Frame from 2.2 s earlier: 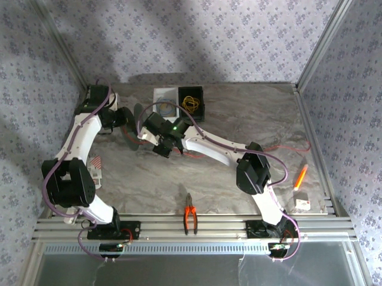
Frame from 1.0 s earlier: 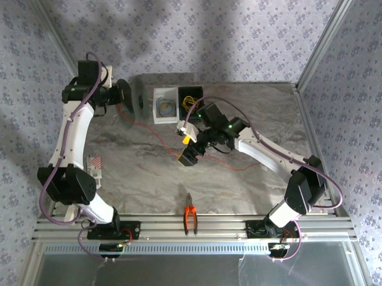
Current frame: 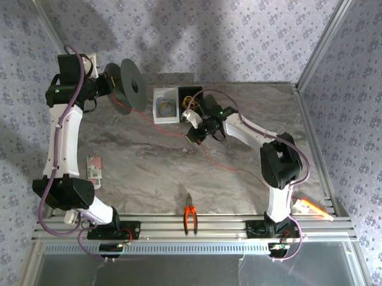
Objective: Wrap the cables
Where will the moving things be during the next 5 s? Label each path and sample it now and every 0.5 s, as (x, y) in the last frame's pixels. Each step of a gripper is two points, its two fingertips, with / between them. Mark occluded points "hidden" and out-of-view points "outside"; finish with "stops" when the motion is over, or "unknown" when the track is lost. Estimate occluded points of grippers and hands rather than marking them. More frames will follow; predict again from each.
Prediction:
grey cable spool: (126, 86) (137, 101) (148, 115) (154, 127) (147, 124) (141, 116) (128, 104) (130, 101) (136, 89) (137, 91) (139, 97)
red cable: (202, 145) (204, 132) (205, 119) (204, 112) (188, 118) (181, 120) (159, 86) (166, 82) (186, 84) (189, 82) (190, 80)
robot's left gripper: (110, 83)/(111, 83) (113, 84)/(114, 83) (125, 106)/(126, 106) (149, 116)/(149, 116) (141, 111)/(142, 111) (132, 104)/(133, 104) (117, 96)/(118, 96) (118, 93)/(119, 93) (124, 82)/(125, 82) (125, 83)/(126, 83) (129, 88)/(130, 88)
robot's right gripper: (189, 138)/(189, 137) (187, 121)/(188, 121) (196, 89)/(197, 89) (178, 88)/(178, 88) (156, 104)/(156, 104) (146, 115)/(146, 115) (147, 126)/(149, 124) (170, 110)/(178, 103) (204, 90)/(216, 82) (208, 105)/(214, 102) (207, 95)/(207, 95)

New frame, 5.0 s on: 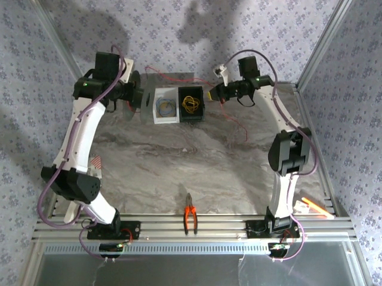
grey cable spool: (139, 97) (148, 94) (155, 93) (156, 103) (159, 112) (168, 115) (158, 108) (152, 99) (148, 83) (144, 66) (147, 58)
red cable: (190, 80) (175, 116) (166, 140) (180, 113) (192, 92) (193, 97) (182, 110) (169, 116) (159, 106) (151, 86) (152, 78)
robot's left gripper: (129, 89)/(130, 89) (135, 94)/(136, 94) (143, 77)/(144, 77) (121, 68)/(122, 68) (147, 108)/(148, 109) (159, 108)/(159, 108) (149, 96)/(149, 96) (140, 88)/(141, 89) (130, 77)/(131, 77) (130, 65)/(130, 64) (132, 62)/(133, 62)
robot's right gripper: (207, 95)/(207, 95) (174, 116)/(174, 116) (163, 163)/(163, 163) (190, 122)/(191, 122) (199, 79)/(199, 79) (181, 85)/(181, 85) (163, 99)/(163, 99) (156, 115)/(157, 115) (152, 129)/(154, 128) (153, 136)/(155, 136) (159, 134)/(159, 134)

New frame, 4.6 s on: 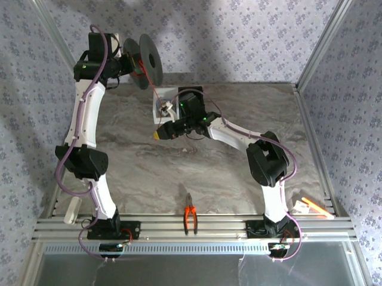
grey cable spool: (143, 61) (148, 57) (154, 56) (162, 95) (167, 118) (168, 117) (167, 116) (166, 111) (168, 102) (168, 83) (171, 74)
red cable: (149, 81) (154, 79) (162, 81) (170, 99) (175, 112) (176, 116) (176, 119) (172, 116) (169, 106) (166, 80) (167, 74)
robot's left gripper: (130, 64)/(131, 63) (133, 62)/(134, 62) (134, 60)/(135, 60) (139, 96)/(140, 96) (159, 119)/(160, 119) (162, 120)/(163, 121) (159, 111)/(160, 112) (162, 105)/(162, 106) (161, 99)/(162, 99) (152, 79)/(153, 80) (156, 73)/(157, 74)
robot's right gripper: (154, 137)/(155, 136) (162, 133)/(162, 133) (183, 128)/(183, 128) (211, 112)/(211, 112) (212, 99)/(212, 99) (206, 110)/(206, 110) (195, 119)/(195, 119) (211, 114)/(211, 114) (212, 111)/(217, 112) (206, 123)/(214, 127) (187, 113)/(197, 117)

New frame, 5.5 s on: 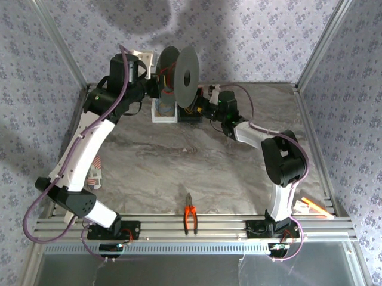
grey cable spool: (177, 76) (180, 91) (181, 103) (178, 109) (173, 110) (168, 107) (162, 110) (167, 100) (166, 94) (168, 94) (169, 97)
red cable: (173, 82) (176, 92) (180, 100) (182, 104) (180, 107) (171, 107) (162, 114) (167, 108) (165, 103) (166, 105) (167, 107)
robot's left gripper: (161, 78)/(162, 79) (161, 79)/(162, 79) (163, 103)/(163, 103) (167, 112)/(168, 112) (165, 103)/(165, 103) (160, 99)/(161, 99) (155, 104)/(156, 104) (154, 100)/(155, 100) (151, 99)/(152, 99) (153, 99)/(153, 99) (152, 102)/(153, 102)
robot's right gripper: (186, 100)/(194, 104) (195, 101)/(195, 101) (214, 100)/(214, 100) (216, 90)/(217, 90) (197, 102)/(197, 101) (170, 123)/(170, 123) (162, 135)/(163, 134) (176, 122)/(177, 122) (174, 125)/(175, 125) (179, 124)/(180, 123) (187, 122)/(187, 122)

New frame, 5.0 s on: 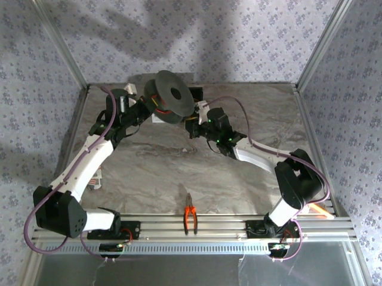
grey cable spool: (169, 97) (171, 99) (174, 102) (180, 106) (186, 110) (191, 115) (196, 124) (197, 125) (198, 127) (202, 124) (198, 113)
red cable: (167, 107) (170, 110) (172, 112) (178, 110) (185, 109) (190, 109) (191, 118) (192, 119) (193, 121) (198, 119) (195, 115)
robot's left gripper: (153, 102)/(153, 102) (155, 104)/(155, 104) (157, 106)/(157, 106) (141, 80)/(142, 80) (159, 94)/(160, 94) (177, 112)/(178, 113) (185, 116)/(185, 117) (185, 117)/(185, 117) (186, 119)/(186, 120) (189, 116)/(190, 116) (189, 107)/(190, 107)
robot's right gripper: (187, 122)/(188, 122) (191, 123)/(191, 123) (192, 124)/(192, 124) (195, 134)/(206, 130) (210, 122)/(226, 119) (210, 98)/(221, 91) (201, 100)/(209, 95) (199, 106)/(205, 102) (200, 105)/(200, 104) (205, 99)/(205, 99) (195, 106)/(196, 106)

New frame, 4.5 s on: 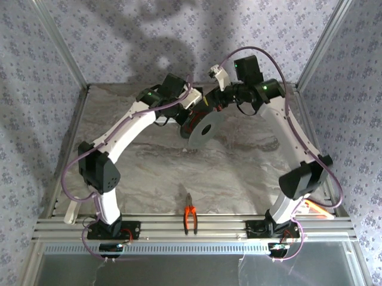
grey cable spool: (202, 124) (198, 113) (201, 106) (196, 91) (190, 84) (188, 82) (194, 87) (201, 94) (209, 103) (208, 126) (203, 143)
red cable: (198, 119) (195, 115) (196, 109) (192, 99) (188, 94) (187, 95) (194, 99) (203, 102) (209, 105) (214, 121) (204, 133)
robot's left gripper: (189, 116)/(190, 116) (189, 107)/(190, 107) (187, 103)/(187, 103) (182, 95)/(183, 95) (175, 92)/(176, 92) (173, 89)/(174, 89) (176, 91)/(177, 90) (182, 100)/(182, 99) (184, 102)/(184, 102) (188, 120)/(188, 120) (189, 136)/(190, 136)
robot's right gripper: (205, 99)/(205, 99) (195, 105)/(196, 105) (206, 119)/(207, 119) (205, 115)/(205, 115) (202, 114)/(202, 114) (205, 110)/(205, 110) (212, 107)/(212, 107) (225, 102)/(225, 102) (241, 104)/(241, 105) (246, 97)/(246, 97) (229, 96)/(230, 96)

